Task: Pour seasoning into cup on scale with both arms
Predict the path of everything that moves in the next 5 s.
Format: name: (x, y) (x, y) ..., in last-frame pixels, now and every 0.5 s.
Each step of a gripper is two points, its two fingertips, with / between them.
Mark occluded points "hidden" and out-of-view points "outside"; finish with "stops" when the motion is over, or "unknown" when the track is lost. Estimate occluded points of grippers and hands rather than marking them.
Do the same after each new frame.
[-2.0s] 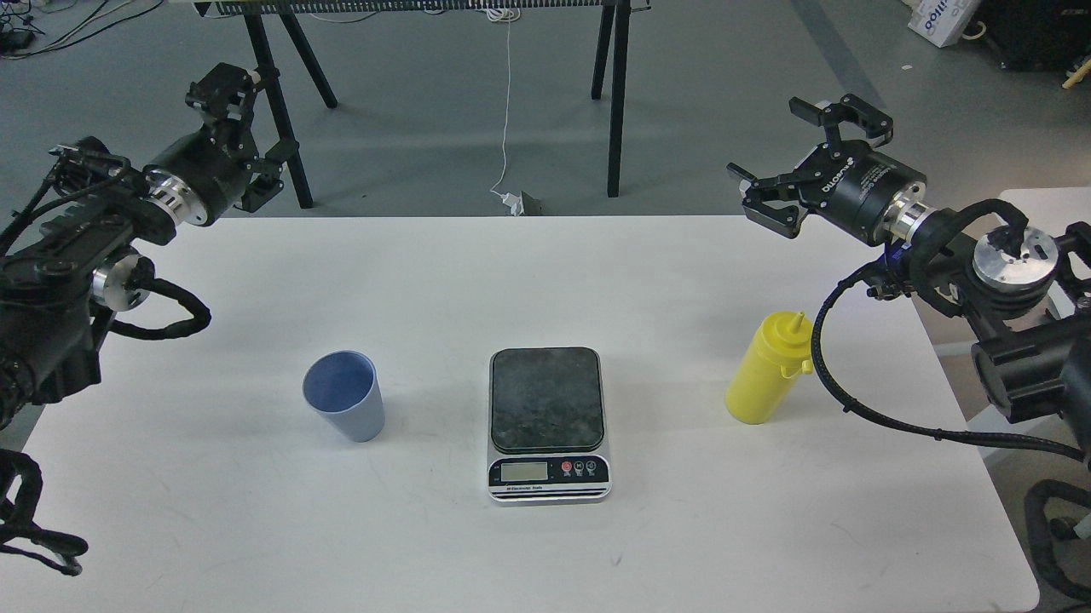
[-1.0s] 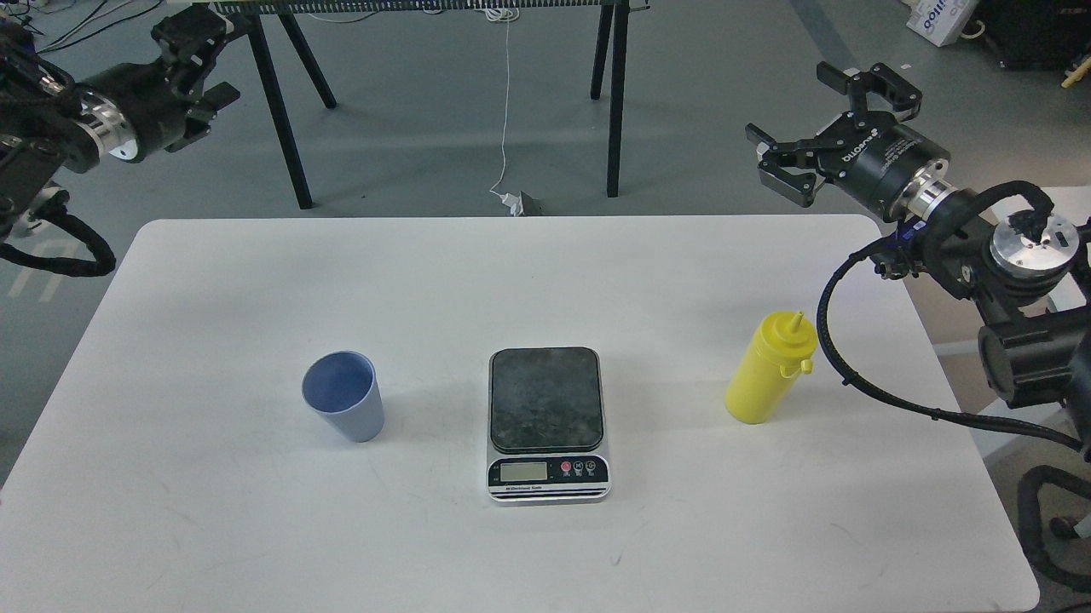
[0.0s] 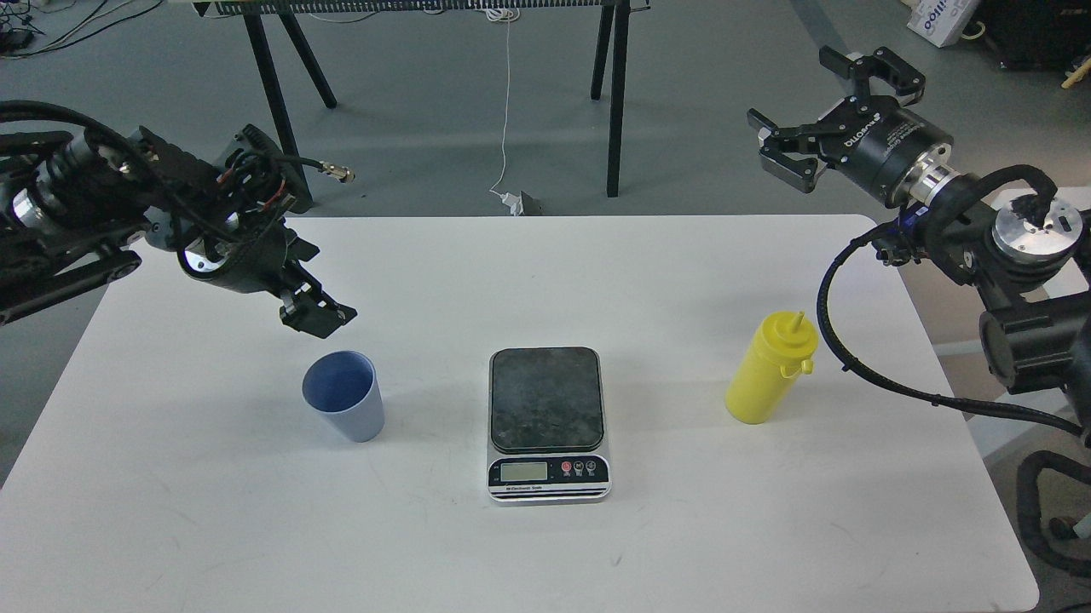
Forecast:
blue plastic cup: (344, 397) (344, 397) (344, 396) (343, 391) (341, 386) (354, 363) (481, 269) (549, 350) (522, 368) (528, 373) (550, 368)
robot's left gripper: (350, 327)/(317, 269) (341, 372)/(308, 319) (345, 382)/(312, 333) (346, 377)/(327, 349) (332, 368)/(330, 366) (340, 346)/(340, 346) (475, 251)/(474, 250) (540, 331)/(539, 330) (514, 349)/(513, 346) (524, 354)/(520, 347) (536, 371)/(509, 328)
robot's right gripper: (823, 53)/(756, 108) (825, 52)/(757, 108) (827, 56)/(760, 111) (829, 58)/(762, 113) (830, 65)/(764, 120) (831, 71)/(765, 125) (839, 46)/(771, 98) outside/(795, 23) outside/(794, 33) outside/(794, 43) (865, 10)/(793, 57)

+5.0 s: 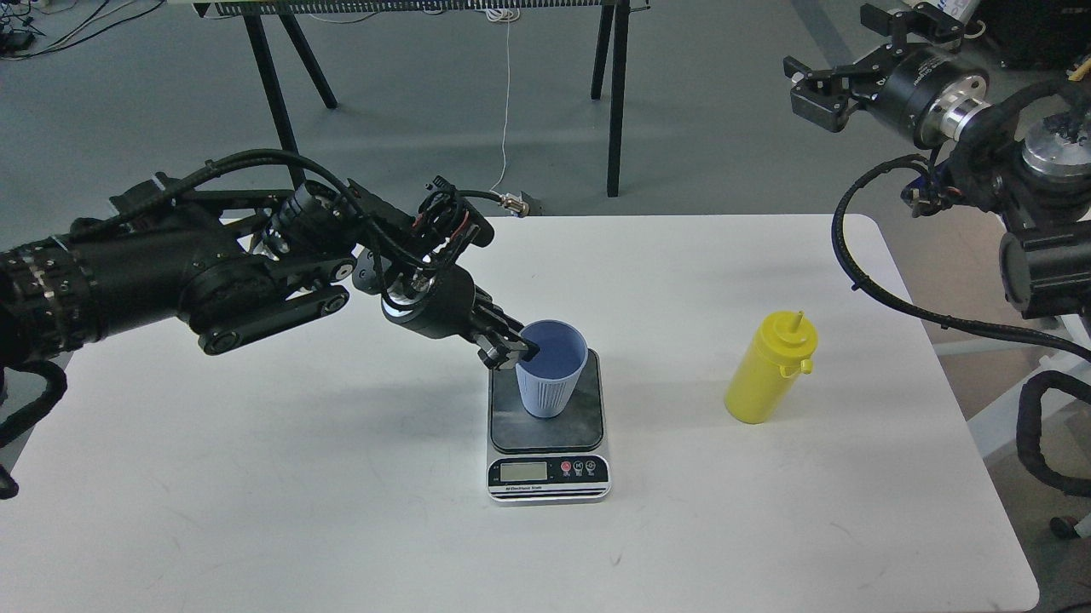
yellow squeeze bottle: (771, 368) (771, 368) (771, 368) (771, 368) (771, 368) (771, 368) (771, 368) (771, 368) (751, 317) (701, 186) (628, 131)
robot's left gripper: (537, 370)/(509, 328) (550, 245)/(502, 220) (452, 96)/(407, 122) (460, 145)/(418, 173) (455, 152)/(415, 182) (448, 159)/(408, 188) (445, 165)/(406, 194) (441, 172)/(402, 202) (425, 172)/(387, 202) (398, 159)/(365, 196) (361, 185)/(347, 235)
robot's right gripper: (865, 10)/(793, 57) outside/(736, 54) outside (1016, 266)/(943, 281) (889, 360)/(828, 383) (829, 387)/(772, 412) (809, 375)/(754, 403) (790, 359)/(737, 388) (748, 373)/(747, 373) (761, 203)/(761, 204) (623, 109)/(624, 110)

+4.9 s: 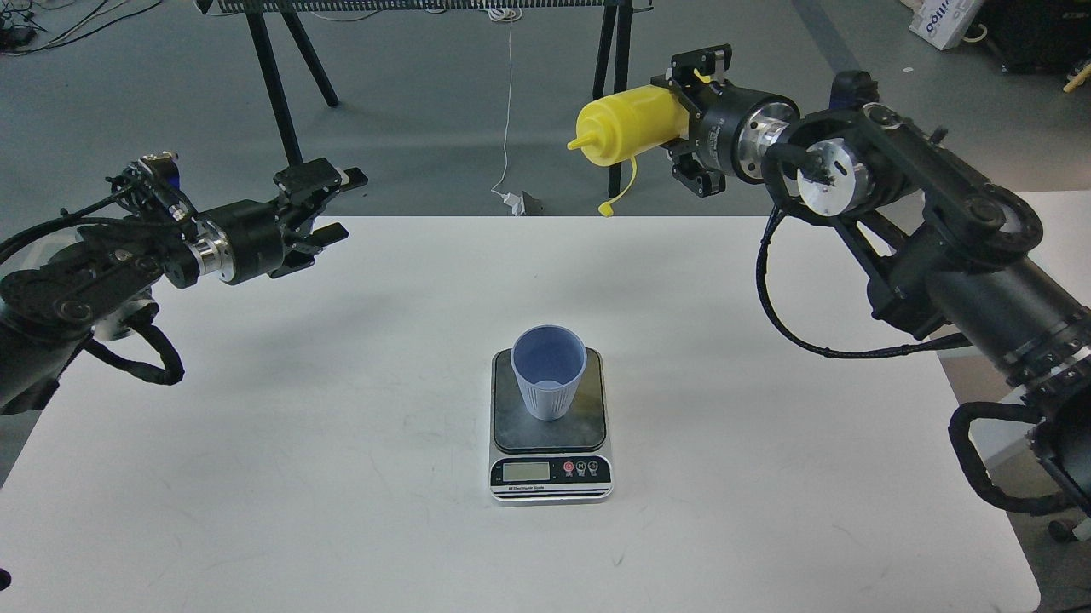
yellow squeeze bottle: (634, 124) (599, 160) (563, 194) (543, 196) (530, 7) (866, 37) (787, 293) (751, 332) (717, 366) stops
robot's left gripper: (364, 181)/(346, 231) (350, 209)/(343, 262) (350, 214)/(343, 267) (349, 219)/(341, 271) (310, 248)/(301, 300) (256, 245)/(247, 298) (271, 221)/(265, 274) (267, 215)/(261, 269) (268, 216)/(261, 270) (268, 217)/(261, 270) (294, 209)/(289, 263)
robot's right gripper: (651, 104)/(651, 105) (567, 144)/(568, 144) (552, 175)/(553, 175) (537, 211)/(538, 211) outside (856, 65)/(854, 65) (780, 297)/(778, 297) (704, 361)/(692, 369) (742, 342)/(690, 382) (813, 376)/(757, 421) (930, 191)/(852, 246)

